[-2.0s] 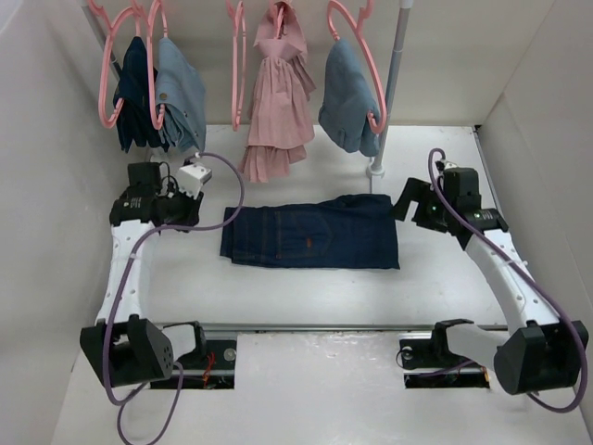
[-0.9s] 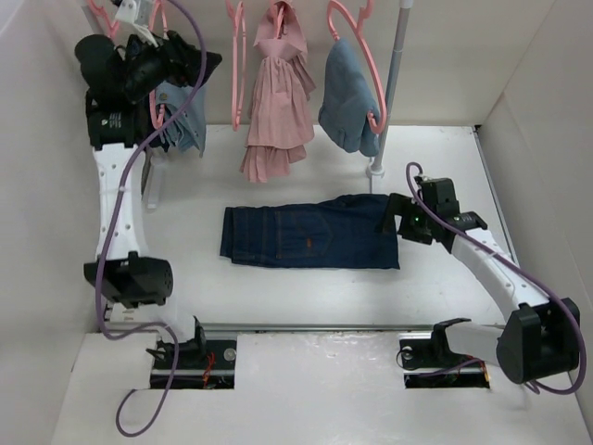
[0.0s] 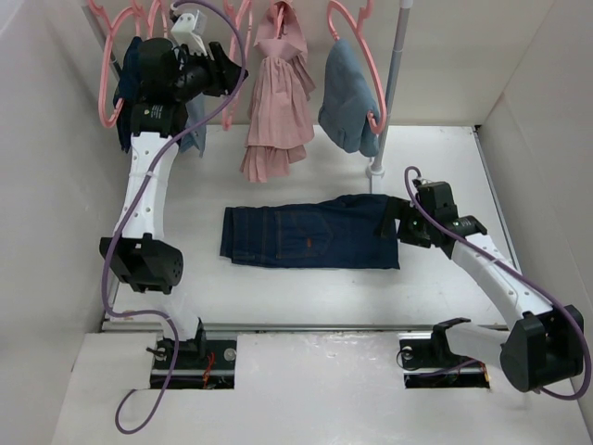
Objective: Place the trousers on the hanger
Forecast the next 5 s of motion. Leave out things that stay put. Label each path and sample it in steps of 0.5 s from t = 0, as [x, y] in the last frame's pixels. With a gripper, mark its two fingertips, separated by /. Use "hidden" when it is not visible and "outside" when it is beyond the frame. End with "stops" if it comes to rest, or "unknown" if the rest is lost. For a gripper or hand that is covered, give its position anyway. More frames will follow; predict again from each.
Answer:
pink plastic hanger: [235, 61] [230, 55] [206, 116] [221, 185] [266, 220] [290, 222] [284, 217] [283, 222] [283, 223] [286, 232] [296, 237]
robot's left gripper: [232, 69]/[245, 70] [227, 70]/[230, 70] [192, 108]/[196, 108] [211, 223]/[213, 222] [266, 229]/[268, 229] [282, 231]/[284, 231] [277, 229]/[279, 228] [271, 236]/[273, 235] [271, 235]/[273, 235] [248, 231]/[276, 226] [250, 225]/[265, 222]
robot's right gripper: [374, 232]/[401, 239] [374, 233]/[401, 239] [359, 244]/[387, 247] [348, 241]/[375, 246] [355, 239]/[380, 249] [297, 241]/[318, 255] [289, 235]/[306, 250] [281, 226]/[295, 243] [279, 233]/[288, 244] [293, 248]/[296, 251] [308, 251]/[311, 252]

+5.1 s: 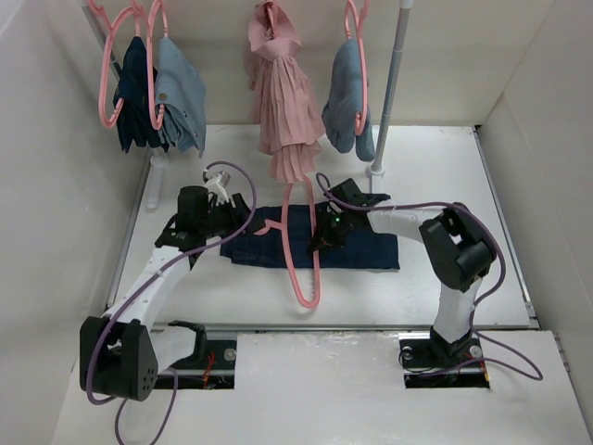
dark blue denim trousers: [312, 235] [312, 235] [312, 235] [311, 235] [280, 235] [275, 235] stops
robot's left gripper: [252, 226]/[263, 223] [255, 223]/[257, 222] [255, 224]/[257, 223] [257, 224]/[259, 223] [259, 223]/[261, 223] [255, 226]/[257, 225] [261, 212]/[263, 212] [262, 213]/[264, 212] [263, 209]/[265, 208] stops
robot's right gripper: [308, 251]/[312, 252] [308, 243]/[326, 248] [386, 229]/[412, 244] [381, 243]/[387, 246] [289, 239]/[289, 239] [284, 252]/[286, 252] [280, 247]/[292, 248] [311, 219]/[312, 219] [279, 229]/[279, 229] [280, 228]/[290, 232] [299, 245]/[318, 247]

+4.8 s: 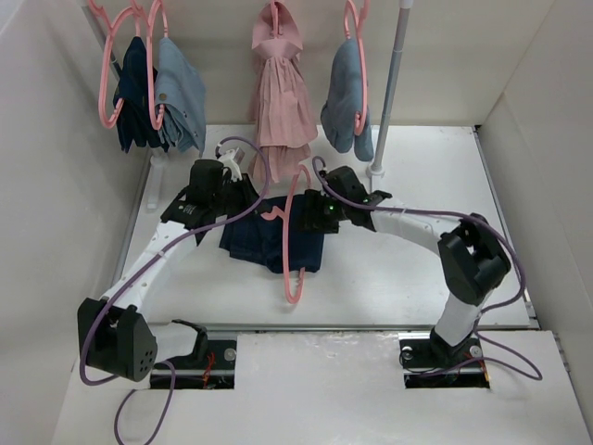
dark blue denim trousers: [274, 234] [274, 234] [274, 234] [279, 234] [282, 235] [272, 221] [270, 225] [271, 225] [286, 229] [306, 230] [305, 232]
pink plastic hanger: [293, 229] [293, 229] [304, 226] [314, 225] [319, 227] [332, 235] [332, 231] [330, 229] [332, 228] [329, 219] [321, 201]
robot's left gripper: [266, 207]/[269, 206] [266, 207]/[268, 206] [250, 209]/[273, 209] [257, 238]/[280, 237] [290, 236]/[292, 236] [263, 195]/[265, 196] [252, 221]/[254, 222] [235, 222]/[237, 224] [214, 221]/[230, 236] [239, 206]/[250, 234] [302, 218]/[306, 256]
robot's right gripper: [294, 230]/[310, 232] [274, 249]/[296, 248] [290, 243]/[293, 244] [302, 239]/[305, 240] [306, 240]/[309, 242] [332, 248]/[333, 249] [333, 246]/[334, 247] [326, 236]/[328, 237] [320, 247]/[322, 248] [315, 245]/[317, 246] [303, 224]/[305, 225]

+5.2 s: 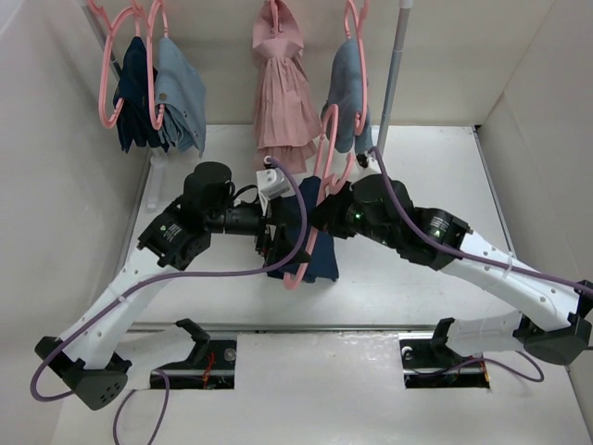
dark blue denim trousers: [305, 234] [309, 236] [309, 237] [283, 242] [242, 251] [216, 264] [215, 277] [215, 285] [209, 276] [206, 271] [205, 267]
pink plastic hanger: [317, 193] [315, 188] [313, 184] [280, 191] [242, 201] [221, 211] [215, 214] [209, 211] [197, 203] [191, 199] [188, 199]
robot's left gripper: [305, 224]/[312, 258] [306, 233]/[311, 242] [300, 241]/[302, 246] [267, 256]/[270, 261] [232, 260]/[237, 264] [214, 265]/[219, 269] [194, 261]/[201, 265] [197, 230]/[200, 232] [179, 221]/[183, 222] [170, 223]/[174, 224] [169, 226]/[173, 227]
robot's right gripper: [303, 215]/[305, 216] [296, 214]/[298, 214] [286, 215]/[293, 216] [294, 210]/[310, 208] [275, 220]/[294, 213] [254, 216]/[278, 201] [247, 158]/[274, 146] [228, 202]/[242, 176] [245, 206]/[256, 177] [230, 240]/[237, 214] [212, 233]/[219, 209]

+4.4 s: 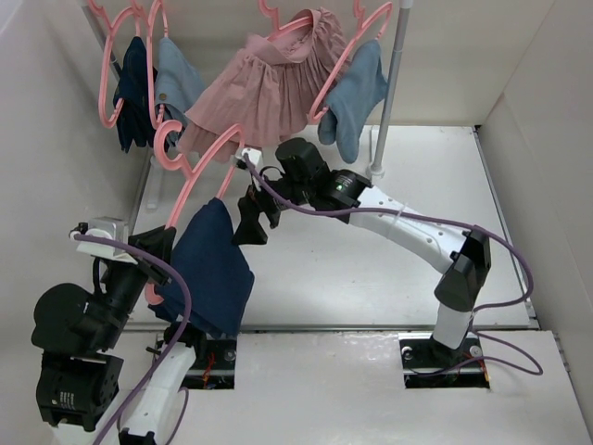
dark blue denim trousers: [207, 272] [205, 267] [203, 262] [209, 245] [201, 233] [172, 219] [188, 206] [197, 190] [231, 138] [222, 125] [230, 107]
pink plastic hanger: [191, 199] [188, 199] [185, 199] [183, 200] [167, 199] [136, 187] [163, 174] [177, 154] [195, 93] [209, 79] [212, 60]
robot's left gripper: [170, 223]/[174, 223] [169, 226]/[173, 227] [168, 225]/[172, 225] [165, 224]/[169, 225] [152, 223]/[157, 224] [116, 227]/[122, 227] [147, 195]/[152, 196] [160, 170]/[164, 172] [175, 108]/[179, 109] [193, 84]/[196, 85] [191, 54]/[195, 55]
robot's right gripper: [231, 240]/[240, 216] [212, 232]/[219, 208] [214, 219]/[214, 219] [228, 181]/[228, 181] [228, 194]/[237, 180] [248, 66]/[284, 70] [195, 89]/[226, 77] [230, 77]/[264, 78] [254, 78]/[290, 79] [254, 92]/[289, 89] [254, 101]/[289, 97]

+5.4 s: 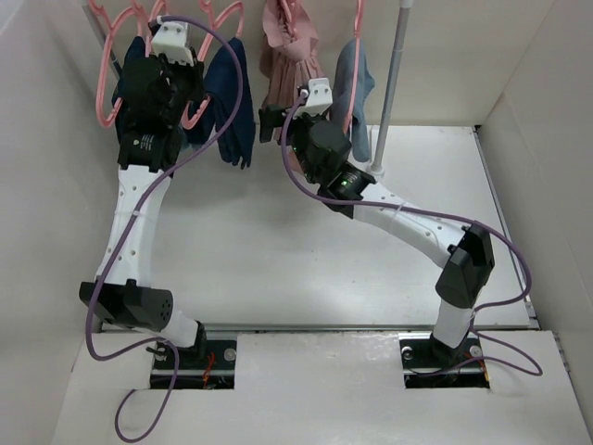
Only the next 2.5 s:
robot's left gripper: [197, 59]/[201, 60] [191, 68]/[204, 70] [144, 57]/[197, 68] [125, 200]/[169, 186] [151, 255]/[174, 226] [151, 252]/[172, 223]
robot's right gripper: [260, 108]/[295, 103] [257, 117]/[293, 110] [264, 133]/[299, 118] [322, 241]/[350, 231] [392, 221]/[415, 233] [389, 217]/[415, 234]

